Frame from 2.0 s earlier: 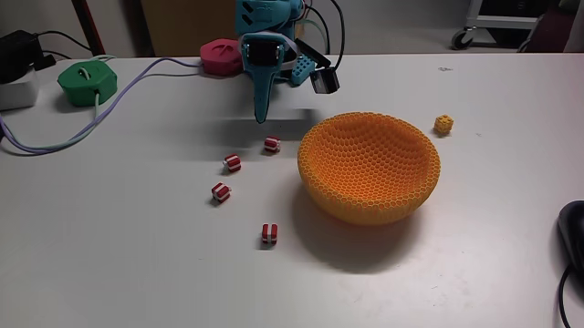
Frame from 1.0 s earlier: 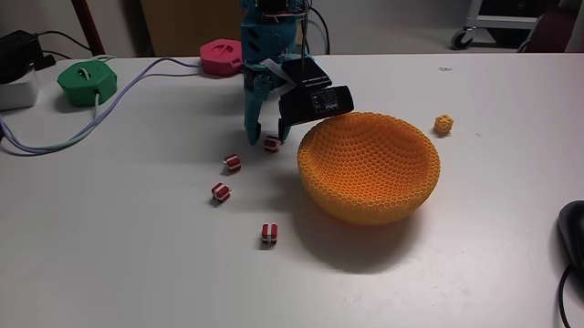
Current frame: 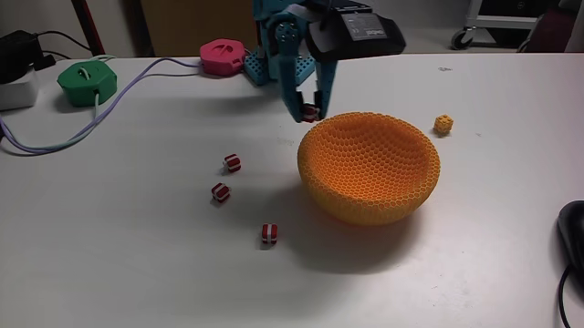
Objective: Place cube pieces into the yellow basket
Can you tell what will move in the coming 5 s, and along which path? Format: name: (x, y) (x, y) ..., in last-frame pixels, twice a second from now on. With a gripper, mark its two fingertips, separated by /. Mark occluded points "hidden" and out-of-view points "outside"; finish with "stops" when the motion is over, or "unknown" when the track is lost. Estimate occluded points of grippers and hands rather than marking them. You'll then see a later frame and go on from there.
red cube with white stripes: (310, 113) (356, 173) (363, 179) (363, 179) (363, 179) (363, 179) (363, 179) (363, 179) (372, 179) stops
red cube with white stripes: (269, 233) (269, 233) (269, 233) (268, 233) (266, 232) hidden (311, 148) hidden (358, 179) stops
teal robot gripper: (299, 122)/(320, 119) (300, 142)/(351, 136) (244, 177)/(295, 178) (241, 223)/(277, 225) (249, 232)/(272, 232) (266, 215)/(284, 213) (292, 168)/(315, 166) (345, 149)/(368, 145) (244, 143)/(312, 146) (181, 157)/(238, 169) (187, 183)/(240, 193)

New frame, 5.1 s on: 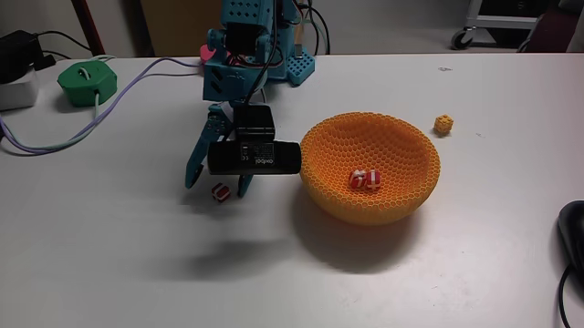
red cube with white stripes: (221, 192) (241, 182) (330, 137) (351, 161) (358, 174) (360, 175) stops
red cube with white stripes: hidden hidden (232, 163) (232, 163) (232, 163) (229, 162) (226, 160) (311, 154) (346, 180) stops
teal robot gripper: (188, 189)/(240, 198) (231, 189)/(250, 190) (319, 145)/(340, 143) (256, 134)/(318, 137) (203, 146)/(261, 156) (203, 154)/(244, 161) (214, 161)/(237, 163) (295, 148)/(325, 143) (351, 118)/(402, 102) (392, 106)/(443, 81) (410, 124)/(453, 100)

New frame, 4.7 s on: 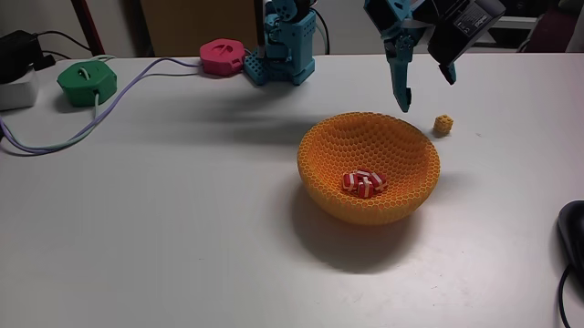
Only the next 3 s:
small yellow cube: (443, 124) (443, 124) (444, 113) (444, 102) (412, 129) (373, 165) (349, 187)
teal robot gripper: (405, 112)/(452, 84) (412, 132)/(454, 111) (425, 124)/(454, 109) (438, 116)/(453, 107) (384, 116)/(393, 110) (313, 118)/(319, 113) (271, 119)/(275, 116)

